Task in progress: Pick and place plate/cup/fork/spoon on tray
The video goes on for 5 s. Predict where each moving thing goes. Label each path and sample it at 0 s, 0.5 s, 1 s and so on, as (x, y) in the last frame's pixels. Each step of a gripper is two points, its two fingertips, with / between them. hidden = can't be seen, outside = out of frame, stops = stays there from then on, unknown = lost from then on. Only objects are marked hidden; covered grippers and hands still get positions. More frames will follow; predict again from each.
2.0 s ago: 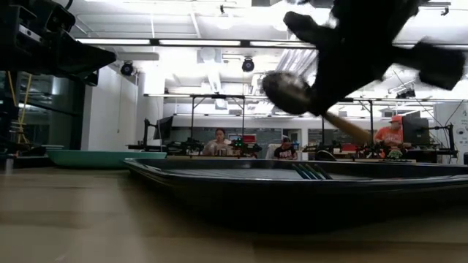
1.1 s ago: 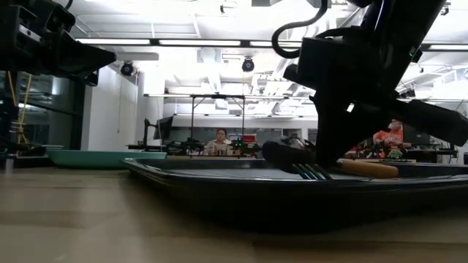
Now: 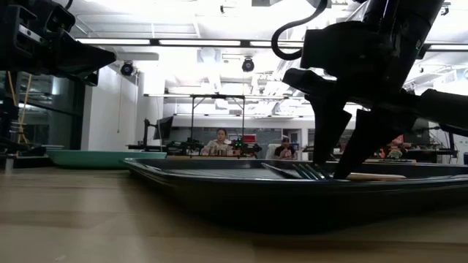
robot's left gripper: (112, 61)/(112, 61) (112, 61)/(112, 61) (112, 61)/(112, 61) (112, 61)/(112, 61) (112, 61)/(112, 61) (112, 61)/(112, 61) (112, 61)/(112, 61) (112, 61)/(112, 61) (113, 61)/(113, 61) (113, 61)/(113, 61) (119, 28)/(118, 27)
robot's right gripper: (335, 176)/(318, 166) (345, 181)/(327, 172) (353, 184)/(334, 175) (366, 185)/(339, 175) (382, 141)/(344, 137) (398, 92)/(358, 104) (410, 81)/(377, 95) (329, 36)/(335, 53) (309, 49)/(316, 61) (306, 56)/(313, 68) (287, 29)/(296, 46)

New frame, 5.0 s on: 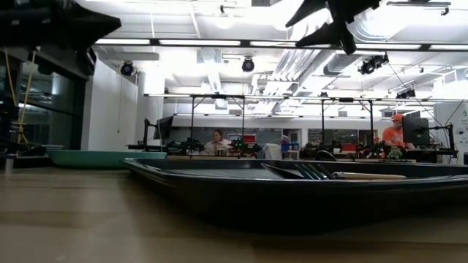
teal plate: (106, 159) (106, 159) (106, 159) (106, 159) (107, 159) (128, 129) (153, 99) (200, 80) (254, 131) (259, 152) (258, 155)
robot's left gripper: (119, 28)/(118, 27) (109, 82)/(113, 73) (98, 115)/(100, 109) (97, 135)/(97, 137) (90, 151)/(90, 156) (115, 123)/(115, 123) (142, 80)/(142, 80) (171, 63)/(171, 63) (211, 122)/(211, 122) (217, 141)/(215, 143) (218, 126)/(213, 130)
robot's right gripper: (287, 29)/(296, 46) (286, 26)/(295, 43) (285, 26)/(294, 43) (285, 26)/(294, 43) (286, 26)/(294, 43) (284, 22)/(292, 39) outside/(286, 5) outside outside outside outside

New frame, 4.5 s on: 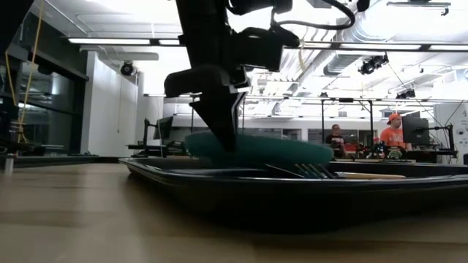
teal plate: (259, 152) (258, 155) (257, 159) stops
robot's left gripper: (217, 141)/(215, 143) (218, 126)/(213, 130) (226, 16)/outside outside outside outside outside outside outside outside outside

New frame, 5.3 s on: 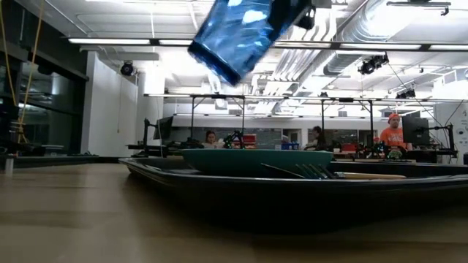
translucent blue cup: (249, 20) (276, 15) (302, 10) (291, 39) (290, 75) (315, 82) (289, 96) (283, 99) stops
dark metal fork: (320, 177) (320, 177) (320, 177) (320, 177) (322, 177) (357, 177) stops
robot's right gripper: (265, 30)/(265, 30) (269, 40)/(269, 40) (291, 15)/(291, 15) (291, 47)/(291, 47) (284, 81)/(284, 81) (302, 89)/(302, 90) (301, 79)/(294, 89) (298, 58)/(287, 77) outside/(320, 14) outside/(340, 16) (439, 16)/(422, 45)

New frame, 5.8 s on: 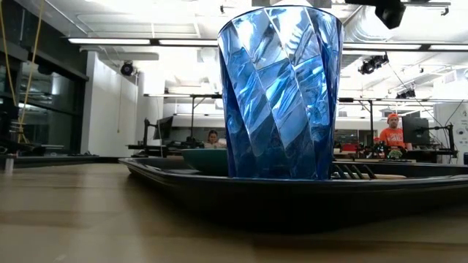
robot's left gripper: outside outside outside outside (126, 6)/(126, 6) (116, 28)/(116, 28) (117, 48)/(117, 48) (116, 56)/(116, 56) stops
robot's right gripper: outside/(346, 3) outside outside outside outside outside outside outside outside outside (368, 37)/(368, 37)

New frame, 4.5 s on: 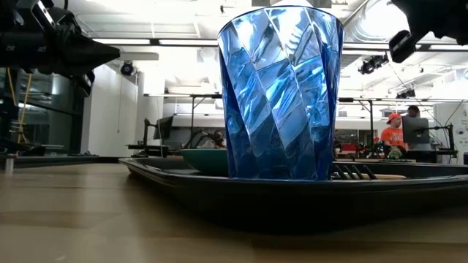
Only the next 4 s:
robot's right gripper: outside (368, 37)/(368, 37) (365, 67)/(365, 67) stops

